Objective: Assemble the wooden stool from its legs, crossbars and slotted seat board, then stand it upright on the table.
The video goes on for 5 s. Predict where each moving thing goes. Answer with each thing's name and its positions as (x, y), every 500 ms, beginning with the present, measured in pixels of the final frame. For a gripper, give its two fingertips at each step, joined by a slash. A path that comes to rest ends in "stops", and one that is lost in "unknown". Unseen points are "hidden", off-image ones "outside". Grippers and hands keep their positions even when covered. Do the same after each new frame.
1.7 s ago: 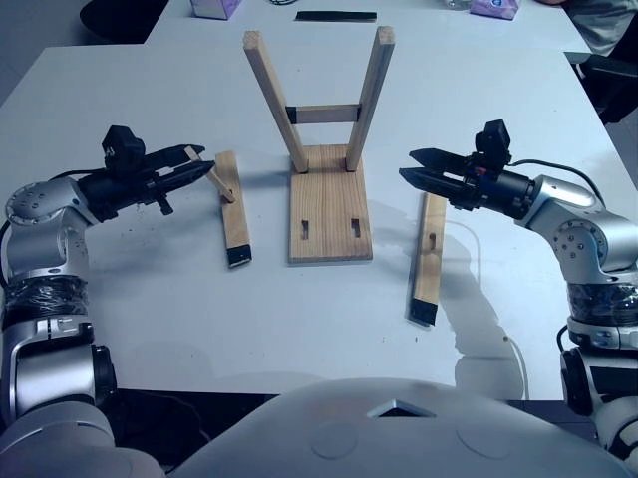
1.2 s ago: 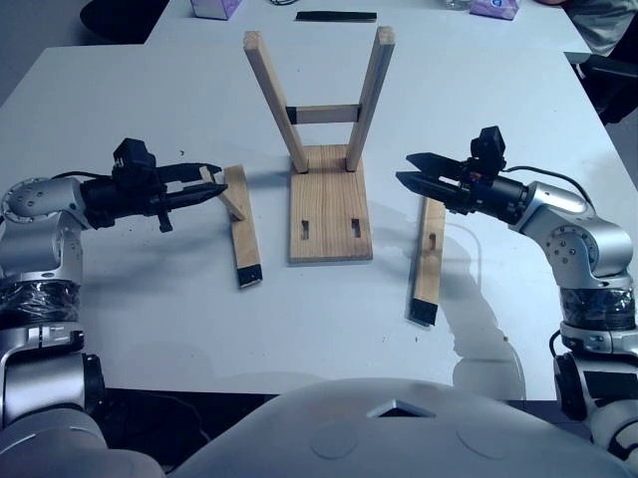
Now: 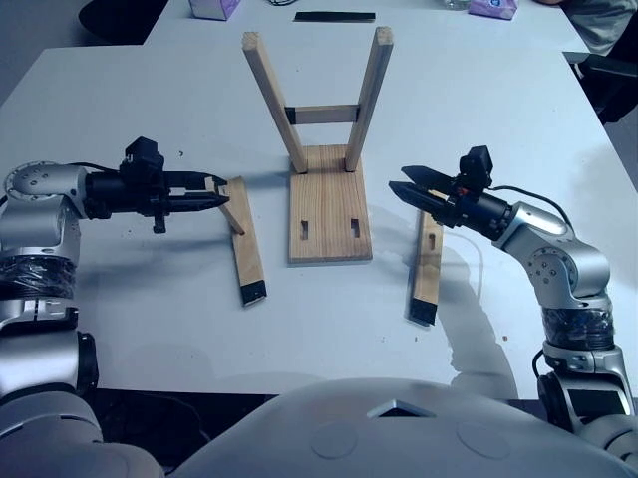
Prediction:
wooden leg with crossbar: (240, 228) (243, 217) (245, 206) (241, 206) (239, 207) (239, 207) (239, 207) (241, 206) (223, 163) (138, 18) (221, 31)
left gripper: (228, 182)/(230, 199) (190, 170)/(203, 183) (152, 157)/(175, 168) (147, 97)/(173, 90) (140, 102)/(169, 89) (48, 111)/(90, 96) (224, 227)/(249, 221) (241, 233)/(265, 230) (215, 196)/(238, 195) (127, 51)/(159, 38) (197, 79)/(225, 85)
right gripper: (401, 168)/(389, 183) (405, 174)/(392, 186) (410, 180)/(394, 189) (405, 173)/(389, 181) (402, 174)/(384, 180) (406, 182)/(388, 188) (405, 192)/(387, 199) (398, 189)/(380, 195) (424, 147)/(402, 147) (503, 15)/(475, 10) outside

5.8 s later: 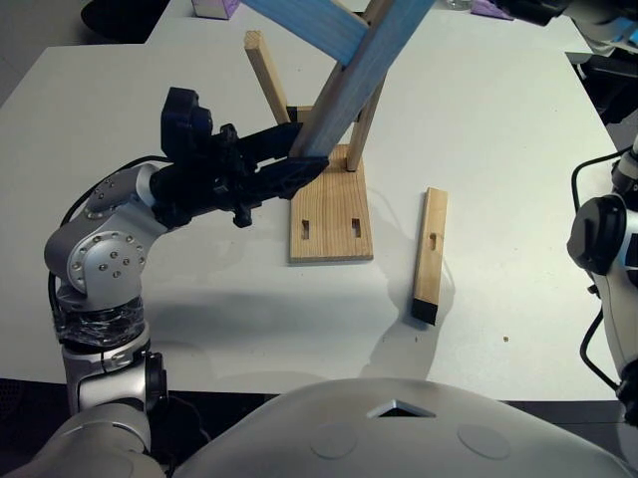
wooden seat board with two attached legs: (327, 164) (327, 164) (327, 164) (327, 164) (325, 165) (322, 166) (319, 168) (315, 162) (313, 152) (310, 151) (305, 150)
wooden leg with crossbar: (354, 52) (357, 77) (374, 140) (383, 178) (379, 182) (374, 185) (368, 188) (358, 185) (348, 177) (340, 177) (332, 179)
left gripper: (307, 124)/(330, 160) (300, 171)/(318, 199) (220, 156)/(241, 160) (178, 136)/(201, 125) (199, 150)/(222, 141) (224, 173)/(248, 166) (249, 195)/(275, 192) (261, 196)/(287, 196) (265, 184)/(292, 187) (229, 194)/(255, 189) (194, 208)/(219, 196)
right gripper: outside (412, 1)/(400, 17) (399, 80)/(394, 104) (389, 141)/(390, 172) (383, 149)/(386, 181) (375, 154)/(379, 184) (367, 158)/(373, 187) (356, 156)/(358, 186) (347, 143)/(343, 174) (371, 200)/(366, 234) (406, 263)/(403, 300)

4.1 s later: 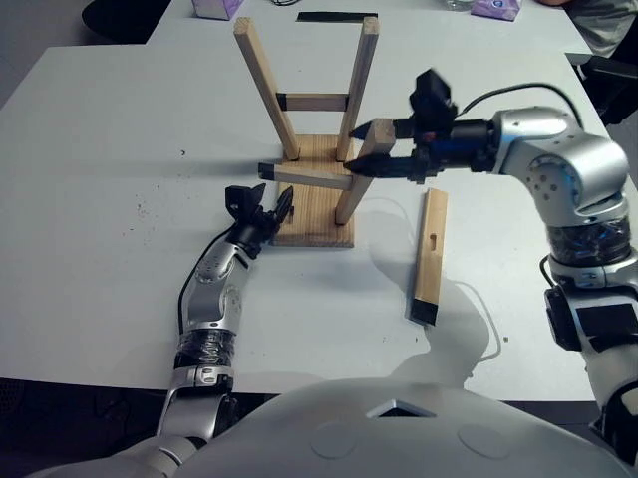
wooden leg with crossbar: (349, 174) (338, 177) (332, 179) stops
slotted wooden leg: (430, 256) (430, 256) (442, 250) (451, 247) (450, 249) (448, 248) (449, 245) (450, 244) (452, 244) (454, 211) (466, 48)
left gripper: (266, 183)/(293, 185) (220, 197)/(246, 190) (195, 211)/(220, 198) (197, 211)/(222, 198) (192, 219)/(217, 206) (194, 210)/(219, 198) (194, 207)/(219, 195) (190, 212)/(215, 200) (176, 216)/(201, 202) (136, 216)/(158, 195) outside
right gripper: (349, 134)/(343, 165) (376, 217)/(372, 251) (419, 261)/(417, 298) (462, 215)/(457, 249) (506, 245)/(510, 281) (442, 284)/(443, 322) (439, 240)/(437, 277) (462, 243)/(449, 274) (481, 246)/(460, 271) (482, 216)/(463, 231) (477, 41)/(458, 44)

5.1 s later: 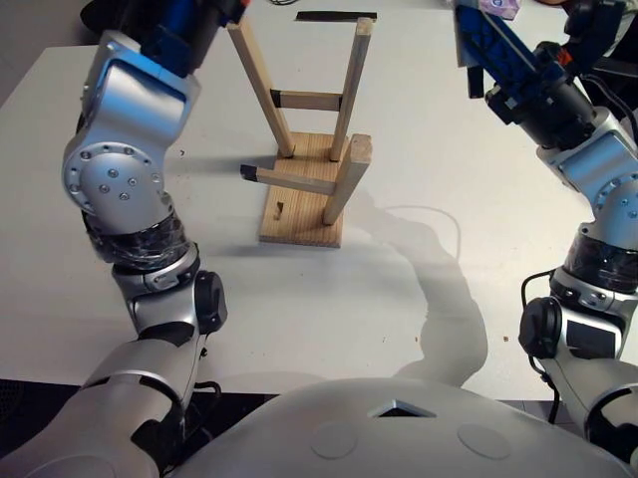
wooden seat board with two attached legs: (305, 150) (305, 150) (305, 150) (305, 150) (305, 150) (305, 150) (305, 150) (317, 149) (330, 148) (339, 146) (346, 145)
wooden leg with crossbar: (332, 179) (332, 179) (332, 179) (332, 179) (332, 179) (332, 179) (332, 179) (366, 168) (399, 158) (414, 156) (416, 160)
slotted wooden leg: (469, 15) (454, 35) (439, 47) (423, 44) (393, 52) (301, 101) (210, 150) (238, 164) (265, 178) (280, 177) (286, 167)
left gripper: outside outside outside outside outside outside (207, 128)/(228, 147) (236, 142)/(255, 163) (266, 156)/(281, 179) (283, 157)/(295, 182) (294, 150)/(299, 176)
right gripper: (477, 6)/(458, 7) (473, 38)/(454, 59) (467, 60)/(449, 92) (456, 65)/(444, 99) (449, 69)/(440, 103) (455, 68)/(442, 94) (462, 68)/(445, 86) (472, 64)/(454, 80) (483, 60)/(464, 75) (482, 71)/(461, 84) (472, 92)/(449, 102)

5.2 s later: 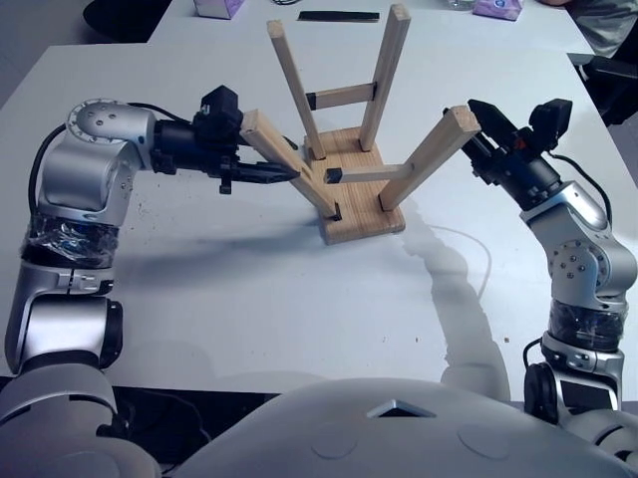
wooden seat board with two attached legs: (349, 144) (352, 140) (355, 137) (358, 133) (364, 129) (366, 130) (365, 136) (365, 142) stops
wooden leg with crossbar: (417, 161) (422, 154) (427, 146) (432, 140) (436, 138) (436, 140) (430, 151) (425, 161) stops
slotted wooden leg: (288, 163) (304, 162) (320, 160) (334, 157) (339, 153) (339, 153) (332, 161) (325, 170) stops
left gripper: (298, 147)/(301, 174) (312, 147)/(318, 173) (326, 147)/(335, 171) (338, 145)/(349, 169) (343, 139)/(355, 164) (343, 140)/(355, 164) (334, 149)/(347, 174) (326, 158)/(338, 183) (303, 165)/(314, 184) (272, 170)/(280, 180) (241, 175)/(246, 175)
right gripper: (469, 101)/(445, 110) (426, 125)/(410, 133) (384, 150)/(375, 156) (353, 156)/(350, 160) (369, 92)/(365, 96) (381, 78)/(377, 82) (419, 90)/(415, 94) (458, 103)/(454, 106) (472, 113)/(468, 116) (471, 121)/(466, 124) (469, 130)/(464, 133)

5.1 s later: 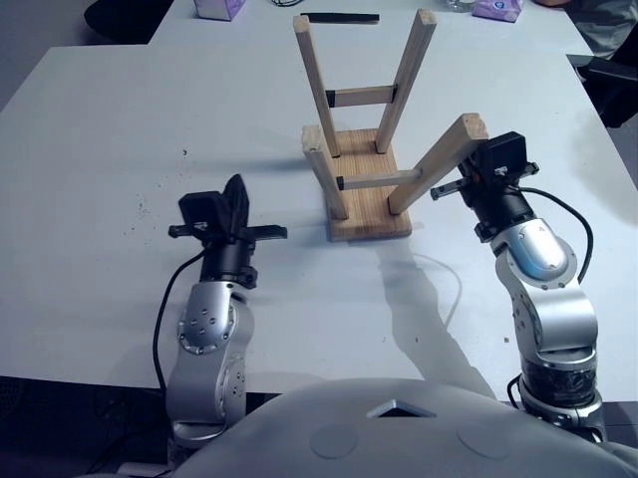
wooden seat board with two attached legs: (365, 144) (362, 145) (359, 146) (357, 146) (357, 146) (357, 146) (359, 145) (360, 144) (364, 159) (367, 172) (367, 174)
wooden leg with crossbar: (425, 166) (415, 169) (406, 172) (407, 172) (407, 172) (407, 172) (408, 171) (409, 170) (385, 195) (354, 217) (344, 221)
slotted wooden leg: (324, 173) (315, 169) (305, 164) (305, 167) (305, 167) (305, 167) (302, 166) (301, 165) (286, 168) (269, 169) (264, 169)
left gripper: (234, 176)/(239, 174) (259, 159)/(265, 158) (284, 141)/(290, 142) (223, 135)/(229, 132) outside outside outside (258, 231)/(261, 233) (281, 214)/(285, 217) (263, 196)/(267, 198) (265, 236)/(269, 239)
right gripper: (469, 131)/(464, 134) (457, 138)/(452, 141) (446, 145)/(441, 148) (476, 96)/(470, 100) outside outside outside (396, 151)/(393, 155) (382, 189)/(380, 193) (384, 216)/(383, 220) (402, 185)/(399, 188)

